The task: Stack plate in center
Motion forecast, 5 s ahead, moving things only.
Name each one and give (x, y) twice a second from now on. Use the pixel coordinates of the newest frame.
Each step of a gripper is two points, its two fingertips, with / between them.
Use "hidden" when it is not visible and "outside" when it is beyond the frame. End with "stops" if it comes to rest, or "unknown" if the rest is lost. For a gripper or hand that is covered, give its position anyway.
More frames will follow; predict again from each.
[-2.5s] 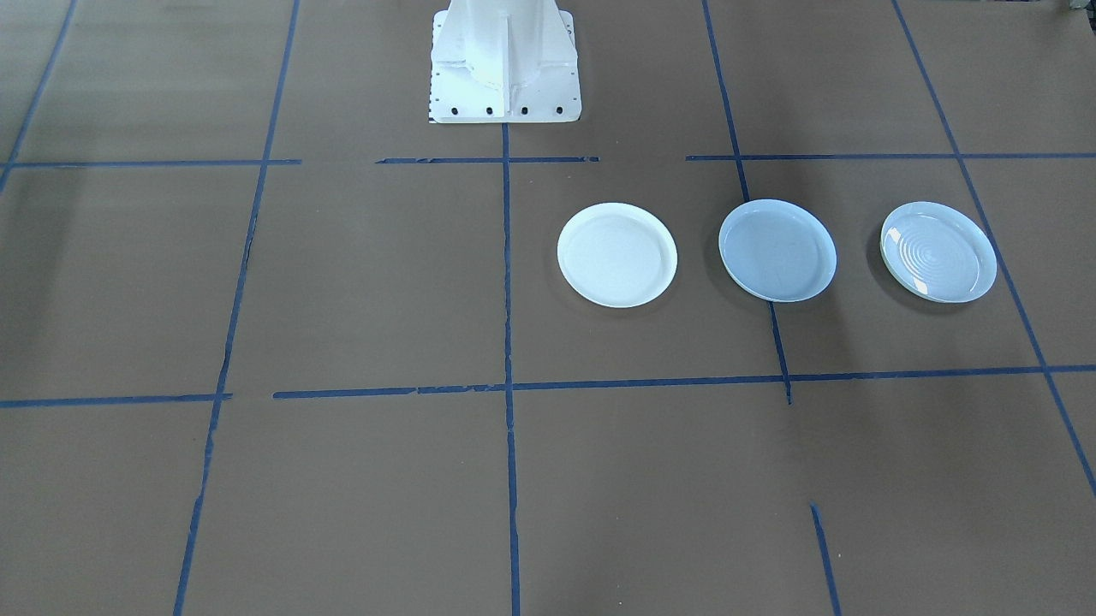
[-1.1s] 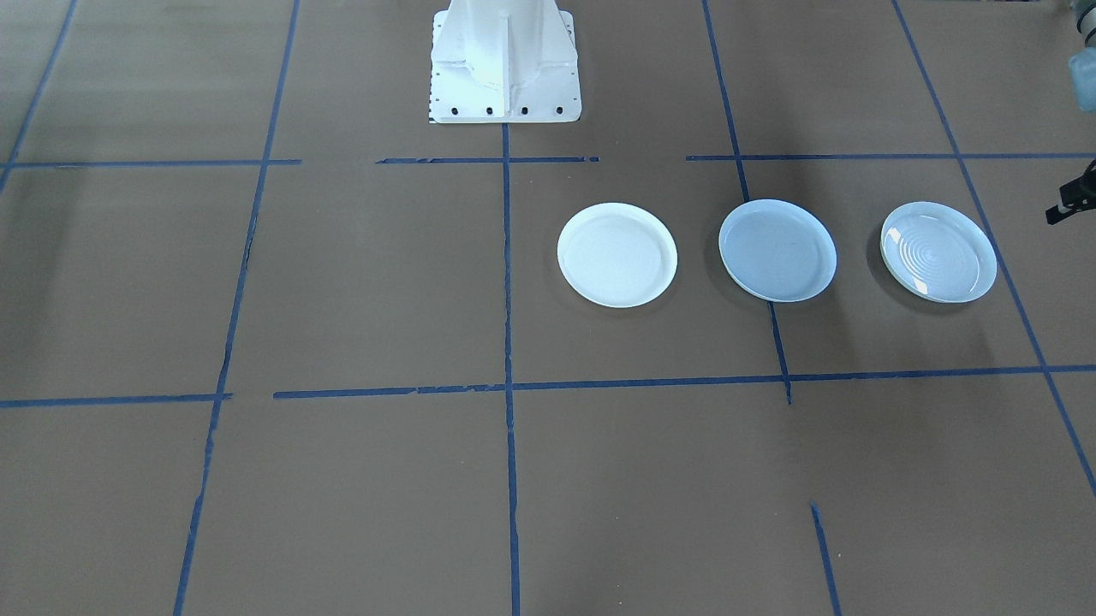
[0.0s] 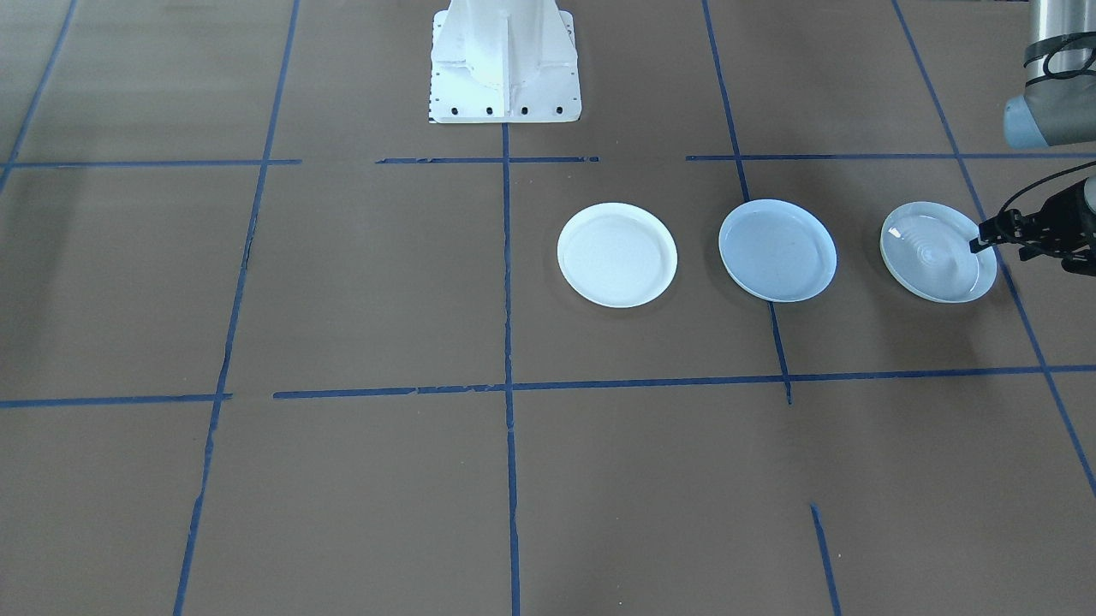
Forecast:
light blue plate: (938, 252) (938, 252) (926, 246) (913, 241) (891, 237) (859, 236) (826, 235) (802, 237) (788, 242) (778, 247) (778, 248)
black robot gripper: (973, 248)/(990, 241) (973, 250)/(987, 244) (967, 245)/(978, 243) (961, 240)/(968, 242) (942, 236)/(947, 239) (909, 232)/(914, 235) (876, 228)/(881, 231) (852, 226)/(857, 229) (840, 225)/(845, 229) (818, 224)/(825, 228) (772, 225)/(784, 221)

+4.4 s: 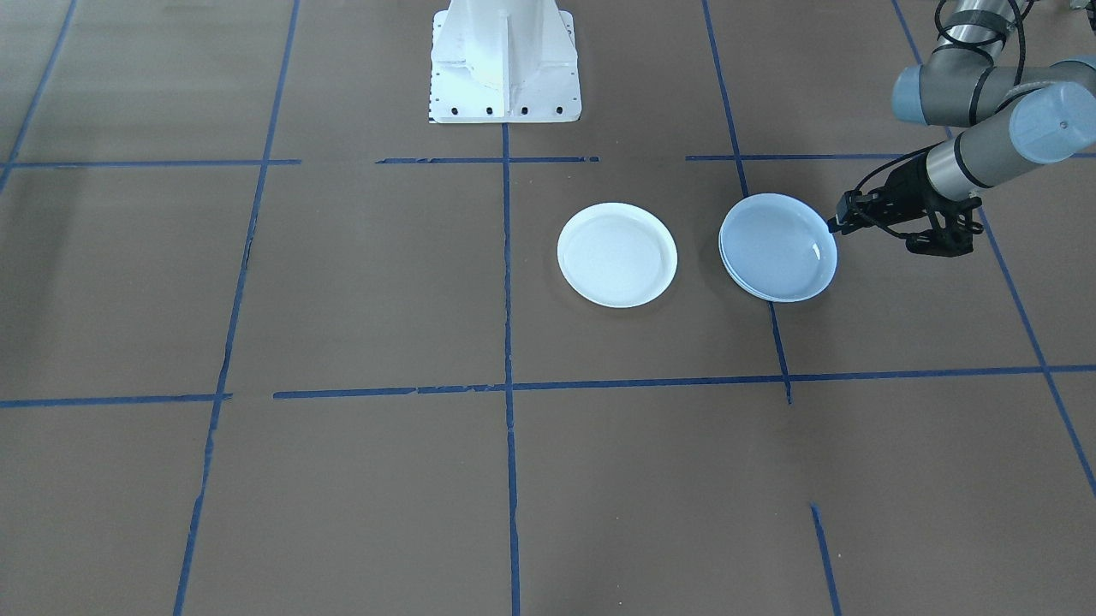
white plate: (616, 255) (616, 255) (616, 255) (616, 255) (616, 255) (616, 255) (616, 245) (665, 243) (731, 245) (798, 246) (790, 247)
black robot gripper: (831, 224)/(836, 229) (785, 225)/(795, 223) (738, 227)/(753, 218) (680, 235)/(696, 226) (651, 239)/(664, 233) (657, 238)/(664, 237) (665, 228)/(671, 230) (717, 229)/(722, 233) (784, 236)/(789, 239) (851, 243)/(856, 246) (845, 239)/(854, 240)

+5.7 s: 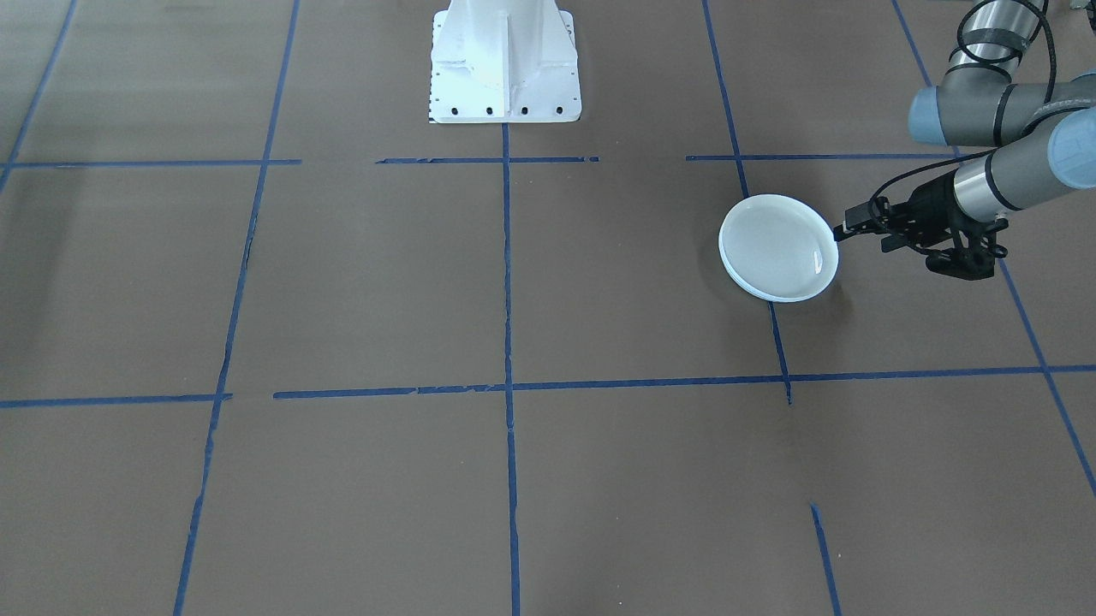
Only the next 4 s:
black robot gripper: (836, 234)/(851, 231) (921, 255)/(936, 246) outside outside outside outside outside outside outside

